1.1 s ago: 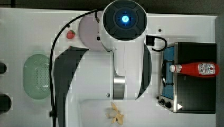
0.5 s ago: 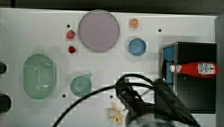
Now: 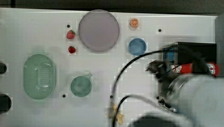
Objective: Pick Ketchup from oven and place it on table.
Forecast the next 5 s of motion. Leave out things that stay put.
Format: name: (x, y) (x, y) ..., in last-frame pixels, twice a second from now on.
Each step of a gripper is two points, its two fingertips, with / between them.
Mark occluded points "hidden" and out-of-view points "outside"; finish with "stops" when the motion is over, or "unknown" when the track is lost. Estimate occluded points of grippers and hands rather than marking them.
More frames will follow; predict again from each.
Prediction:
red ketchup bottle: (196, 69) (196, 69) (196, 69) (196, 69) (197, 70) (198, 70) (201, 72) (190, 67) (176, 57) hidden hidden
gripper: (166, 95)/(154, 71) (190, 90)/(185, 69) (213, 89)/(211, 68) (212, 79)/(213, 60) (200, 79)/(201, 62) (202, 78)/(203, 66) (205, 80)/(205, 66) (221, 77)/(220, 60) (192, 64)/(187, 47) (131, 57)/(121, 44) (114, 65)/(105, 55)

